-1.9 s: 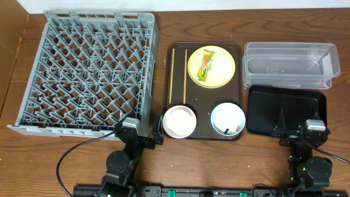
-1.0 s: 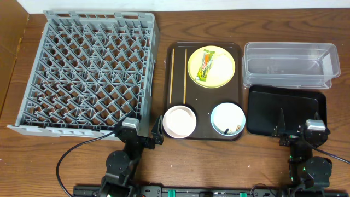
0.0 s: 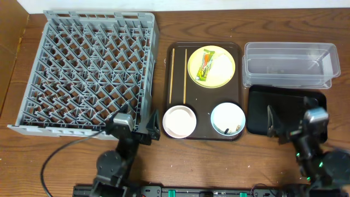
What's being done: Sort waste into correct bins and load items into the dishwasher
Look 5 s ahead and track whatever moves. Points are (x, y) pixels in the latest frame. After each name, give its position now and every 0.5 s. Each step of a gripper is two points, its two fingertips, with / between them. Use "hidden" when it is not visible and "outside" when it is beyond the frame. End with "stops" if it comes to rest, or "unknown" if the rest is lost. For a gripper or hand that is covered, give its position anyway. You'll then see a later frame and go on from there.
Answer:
crumpled white napkin: (221, 66) (221, 66) (221, 66) (221, 66) hidden hidden (259, 64) hidden (258, 66) hidden hidden
green and orange snack wrapper: (205, 65) (205, 65) (205, 65) (205, 65) (205, 65) (205, 65) (205, 65) (205, 66) (212, 64) (232, 54) (261, 63)
robot's left gripper: (126, 105)/(155, 110) (130, 91)/(161, 94) (139, 88)/(169, 92) stops
robot's right gripper: (269, 104)/(303, 96) (261, 64)/(290, 63) (211, 73)/(236, 67) (215, 64)/(228, 61) (226, 69)/(226, 69) (237, 41)/(237, 41) (251, 54)/(265, 55) (203, 55)/(220, 53) (208, 65)/(208, 65) (251, 38)/(251, 38) (287, 66)/(288, 68)

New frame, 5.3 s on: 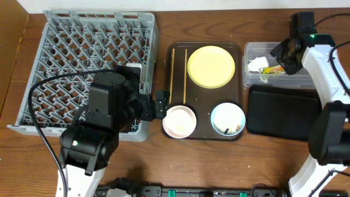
light blue bowl: (228, 119) (228, 119) (228, 118) (232, 114) (244, 109) (257, 104) (267, 100) (268, 100) (270, 100) (263, 103) (242, 108)
rice and food scraps: (228, 120) (228, 120) (228, 119) (232, 117) (246, 117) (260, 118) (271, 119) (271, 118) (271, 117) stops
robot's right gripper: (277, 55)/(286, 65) (220, 88)/(233, 88) (211, 125)/(216, 123) (213, 115)/(213, 115) (241, 94)/(241, 94) (263, 98)/(263, 98) (265, 97)/(265, 97) (265, 98)/(265, 98) (269, 97)/(269, 97) (269, 99)/(269, 99) (235, 108)/(235, 108)

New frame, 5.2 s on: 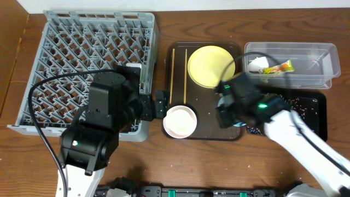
light blue bowl: (234, 111) (228, 110) (222, 110) stops
white cup: (180, 121) (180, 121) (180, 121) (184, 113) (188, 102) (193, 92) (193, 90) (168, 90) (142, 90) hidden (61, 117)
robot's left gripper: (139, 88)/(169, 92) (140, 91)/(170, 96) (117, 94)/(151, 94) (106, 103)/(138, 95) (143, 83)/(169, 80) (179, 86)/(192, 99) (183, 91)/(190, 100) (178, 91)/(187, 97) (103, 108)/(121, 99) (70, 120)/(84, 107) (53, 123)/(61, 107)
robot's right gripper: (220, 113)/(220, 113) (204, 119)/(216, 114) (189, 116)/(200, 111) (191, 115)/(191, 115) (210, 69)/(210, 69) (201, 76)/(201, 76) (194, 80)/(194, 80) (201, 75)/(199, 61) (214, 86)/(231, 87) (199, 105)/(222, 97) (201, 105)/(224, 97)

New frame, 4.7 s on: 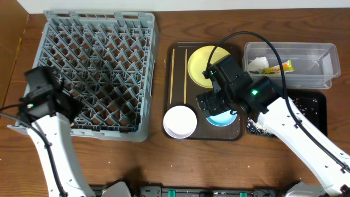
robot's left gripper: (59, 123)/(70, 108) (55, 123)/(65, 103) (76, 101)/(94, 84) (120, 102)/(150, 103) (118, 101)/(148, 103) (118, 101)/(148, 103) (118, 101)/(148, 103) (118, 101)/(148, 103) (118, 101)/(148, 103) (118, 101)/(148, 103) (128, 70)/(157, 76)
robot's right gripper: (200, 104)/(223, 96) (201, 106)/(224, 97) (200, 97)/(224, 90) (207, 86)/(236, 83) (211, 87)/(240, 85) (254, 65)/(291, 60) (292, 101)/(329, 104) (282, 110)/(315, 113) (279, 111)/(310, 113) stops

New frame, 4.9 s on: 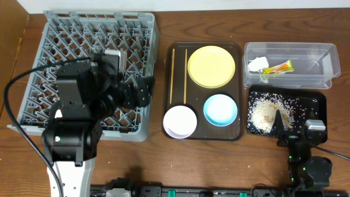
wooden chopstick: (185, 77) (185, 77) (185, 76) (182, 75) (161, 73) (139, 70) hidden hidden hidden hidden hidden
wooden chopstick: (172, 76) (172, 76) (172, 76) (172, 76) (172, 76) (172, 76) (172, 76) (173, 76) (172, 75) (157, 72) (135, 76)
robot's left gripper: (124, 72)/(154, 77) (175, 78)/(200, 85) (177, 83)/(187, 84) (183, 85)/(184, 85) (163, 69)/(164, 69) (135, 75)/(136, 76) (156, 71)/(166, 72) (169, 78)/(178, 79) (175, 83)/(176, 83) (153, 67)/(154, 68) (132, 74)/(138, 74)

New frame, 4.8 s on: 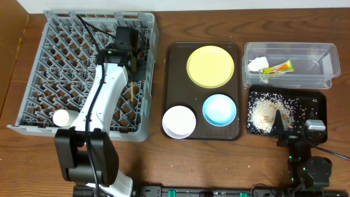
light blue bowl: (219, 110) (219, 110) (219, 110) (219, 110) (220, 110) (221, 103) (172, 74) (129, 55) (120, 55) (113, 55) (121, 57)
wooden chopstick: (132, 73) (140, 82) (140, 82) (140, 82) (140, 82) (140, 82) (140, 82) (140, 82) (140, 82) (140, 82) hidden
robot's left gripper: (131, 72)/(132, 72) (141, 69)/(156, 71) (180, 66)/(191, 66) (197, 100)/(209, 103) (200, 107)/(210, 110) (216, 108)/(217, 108) (152, 64)/(153, 64) (95, 55)/(96, 55) (100, 55)/(101, 55) (103, 53)/(104, 53) (114, 54)/(114, 54)

